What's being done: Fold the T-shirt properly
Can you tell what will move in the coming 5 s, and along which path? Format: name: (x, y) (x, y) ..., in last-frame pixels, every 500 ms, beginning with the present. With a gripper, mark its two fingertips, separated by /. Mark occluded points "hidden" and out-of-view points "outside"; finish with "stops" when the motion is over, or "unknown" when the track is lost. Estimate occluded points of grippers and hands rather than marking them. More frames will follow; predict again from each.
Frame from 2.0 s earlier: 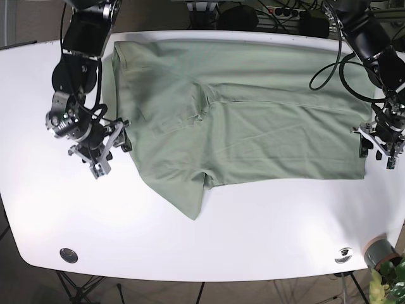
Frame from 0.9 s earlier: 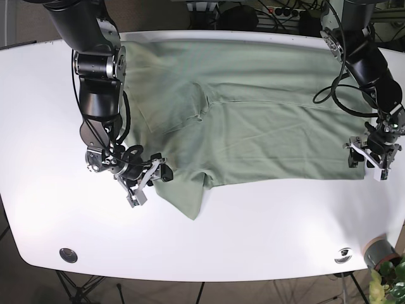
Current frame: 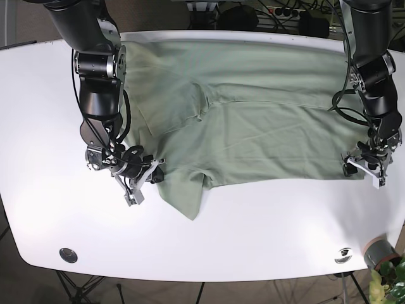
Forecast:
green polo T-shirt: (233, 114) (233, 114) (233, 114) (233, 114) (232, 115) (231, 115) (231, 116) (230, 111) (229, 98) (228, 85) (228, 83)
robot's left gripper: (369, 172)/(348, 176) (362, 170)/(346, 173) (367, 166)/(345, 169) (375, 162)/(351, 166) (351, 175)/(336, 177) (344, 175)/(343, 175) (346, 172)/(345, 172) (357, 169)/(356, 169) (367, 142)/(366, 141) (367, 109)/(366, 109) (370, 106)/(355, 102)
robot's right gripper: (159, 177)/(158, 177) (157, 175)/(156, 175) (157, 174)/(155, 175) (157, 173)/(156, 174) (158, 174)/(156, 174) (158, 174)/(156, 174) (152, 182)/(150, 183) (142, 174)/(140, 174) (136, 128)/(134, 129) (139, 103)/(137, 104) (153, 86)/(129, 93)

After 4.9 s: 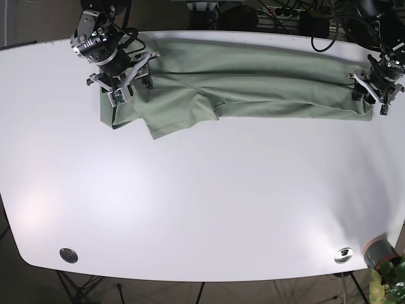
green polo T-shirt: (228, 83) (228, 83) (228, 83) (229, 83) (229, 82) (228, 81) (228, 82) (228, 83) (228, 91) (219, 117) (211, 133)
robot's left gripper: (369, 104)/(355, 100) (366, 119)/(350, 114) (354, 101)/(338, 97) (355, 99)/(339, 96) (354, 99)/(339, 96) (354, 100)/(339, 96) (356, 105)/(340, 102) (355, 105)/(340, 102) (354, 105)/(339, 102) (346, 124)/(330, 122) (340, 137)/(325, 136)
robot's right gripper: (150, 87)/(131, 93) (153, 120)/(128, 128) (158, 128)/(136, 133) (172, 128)/(160, 132) (156, 130)/(155, 131) (137, 100)/(136, 100) (130, 83)/(125, 84) (167, 87)/(147, 95) (170, 84)/(151, 91) (154, 129)/(136, 134) (138, 141)/(120, 145)

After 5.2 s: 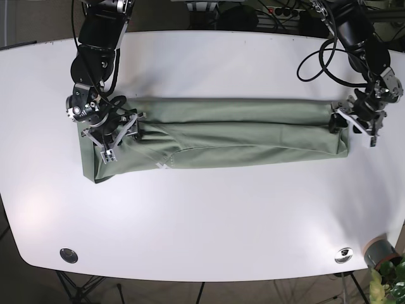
green polo T-shirt: (209, 134) (210, 134) (211, 134) (202, 133) (191, 133) (183, 133) stops
robot's left gripper: (356, 133)/(335, 133) (359, 130)/(338, 133) (346, 137)/(330, 140) (339, 137)/(337, 137) (276, 140)/(273, 139) (239, 148)/(236, 146) (231, 144)/(221, 137) (225, 166)/(209, 154) (267, 151)/(252, 143) (277, 138)/(276, 137) (272, 137)/(272, 137)
robot's right gripper: (136, 137)/(118, 140) (140, 137)/(122, 140) (142, 137)/(124, 140) (142, 136)/(125, 139) (143, 136)/(125, 139) (142, 136)/(125, 138) (142, 135)/(125, 138) (143, 135)/(126, 138) (115, 158)/(101, 156) (91, 153)/(80, 148) (97, 148)/(84, 140)

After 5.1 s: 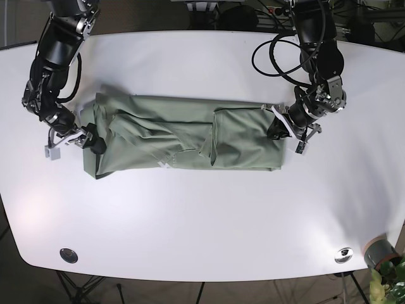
green polo T-shirt: (181, 134) (184, 134) (183, 133) (179, 133) (173, 130) (185, 130) (186, 131) (184, 130) stops
robot's left gripper: (273, 137)/(272, 137) (273, 137)/(272, 137) (271, 137)/(271, 136) (252, 129)/(251, 128) (223, 116)/(223, 116) (223, 114)/(223, 113) (224, 114)/(223, 114) (228, 115)/(228, 115) (248, 125)/(247, 125) (249, 120)/(249, 119) (257, 123)/(253, 121)
robot's right gripper: (105, 149)/(91, 142) (116, 143)/(109, 141) (102, 149)/(101, 148) (120, 147)/(118, 147) (173, 141)/(171, 141) (202, 145)/(201, 146) (211, 149)/(204, 150) (217, 153)/(202, 156) (201, 150)/(185, 154) (237, 147)/(221, 152) (220, 122)/(202, 131)

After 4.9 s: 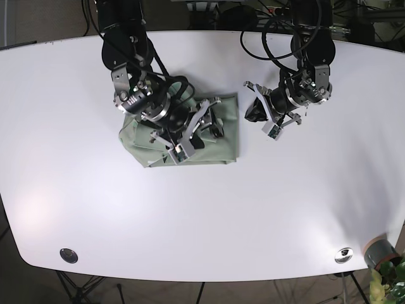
green polo T-shirt: (181, 129) (181, 130) (181, 130) (183, 133) (184, 135) (186, 136) (187, 136) (188, 136) (197, 138) (206, 140) (215, 143)
robot's left gripper: (251, 121)/(251, 120) (257, 132)/(250, 128) (239, 122)/(233, 118) (232, 120)/(226, 115) (236, 116)/(230, 111) (247, 126)/(240, 121) (223, 117)/(218, 110) (216, 100)/(211, 93) (233, 122)/(228, 116) (246, 161)/(241, 156) (254, 179)/(249, 174)
robot's right gripper: (220, 133)/(202, 141) (207, 114)/(190, 123) (201, 118)/(199, 119) (216, 151)/(215, 152) (226, 158)/(223, 160) (231, 162)/(211, 170) (152, 177)/(145, 177) (153, 168)/(149, 168) (147, 161)/(142, 160) (148, 137)/(142, 137) (181, 123)/(175, 125)

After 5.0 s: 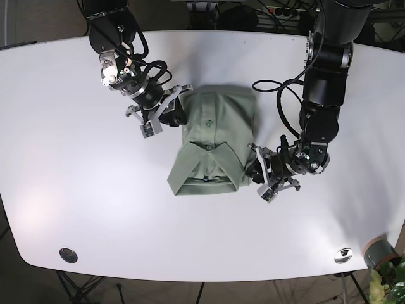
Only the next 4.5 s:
green polo T-shirt: (215, 143) (215, 144) (215, 146) (215, 147) (215, 147) (216, 148) (292, 151) (338, 142) (372, 131) (400, 122)
robot's left gripper: (254, 179)/(249, 174) (241, 148)/(236, 142) (246, 128)/(241, 122) (248, 135)/(242, 129) (254, 168)/(228, 158) (234, 159)/(207, 150) (297, 147)/(272, 144) (380, 128)/(358, 125) outside/(391, 112) outside/(385, 135)
robot's right gripper: (181, 123)/(175, 125) (194, 134)/(188, 135) (196, 127)/(191, 129) (182, 140)/(177, 141) (167, 136)/(162, 137) (149, 137)/(144, 137) (153, 142)/(147, 142) (153, 144)/(147, 144) (153, 136)/(147, 137) (151, 132)/(146, 132)

